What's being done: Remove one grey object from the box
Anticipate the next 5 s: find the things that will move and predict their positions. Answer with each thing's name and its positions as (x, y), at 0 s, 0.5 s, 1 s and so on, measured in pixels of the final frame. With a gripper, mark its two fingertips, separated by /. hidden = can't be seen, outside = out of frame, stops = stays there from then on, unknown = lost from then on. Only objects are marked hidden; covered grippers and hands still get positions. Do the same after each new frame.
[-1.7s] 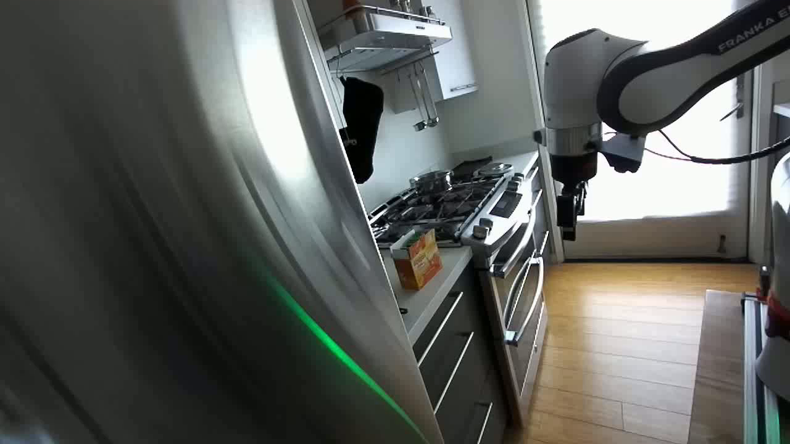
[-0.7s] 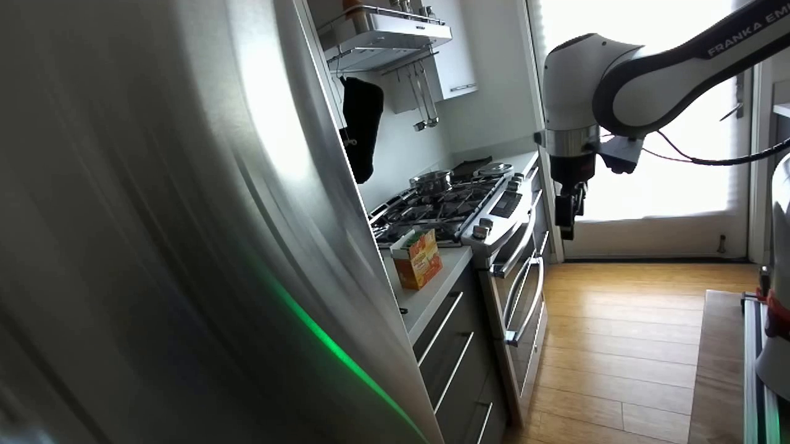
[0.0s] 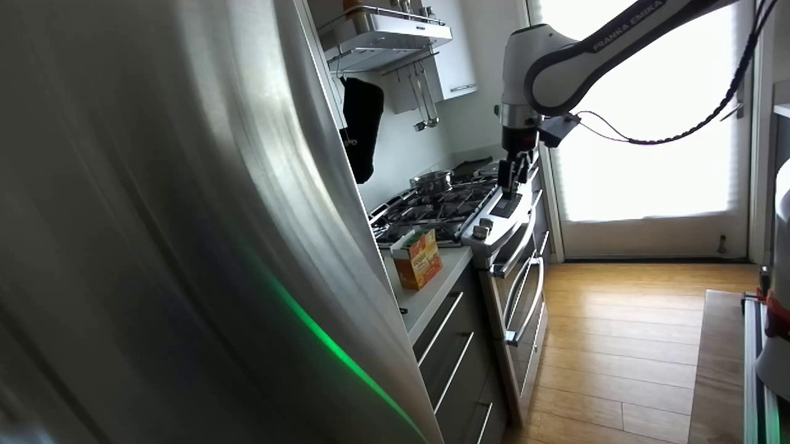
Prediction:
gripper: (522, 184)/(509, 199) (468, 182)/(454, 195) (432, 197)/(417, 207) (427, 203)/(412, 214) (424, 205)/(409, 216) (425, 216)/(411, 227) (427, 222)/(413, 234) (421, 223)/(407, 235) (416, 233)/(407, 241) (415, 241)/(411, 245) (413, 241)/(413, 242)

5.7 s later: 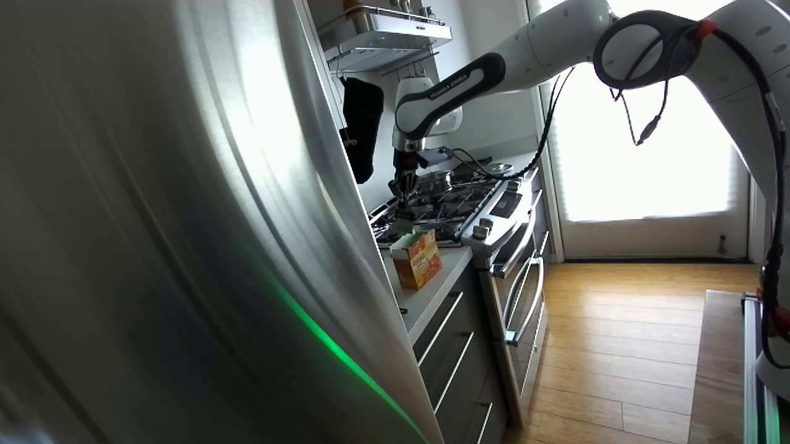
gripper: (403, 209)/(402, 209) (373, 180)/(373, 180) (366, 175)/(366, 175) (352, 171)/(351, 171) (335, 187)/(335, 187) (332, 206)/(331, 206) (331, 212)/(331, 212) (335, 221)/(333, 221) (348, 209)/(333, 206) (367, 183)/(347, 185) (390, 167)/(371, 177)

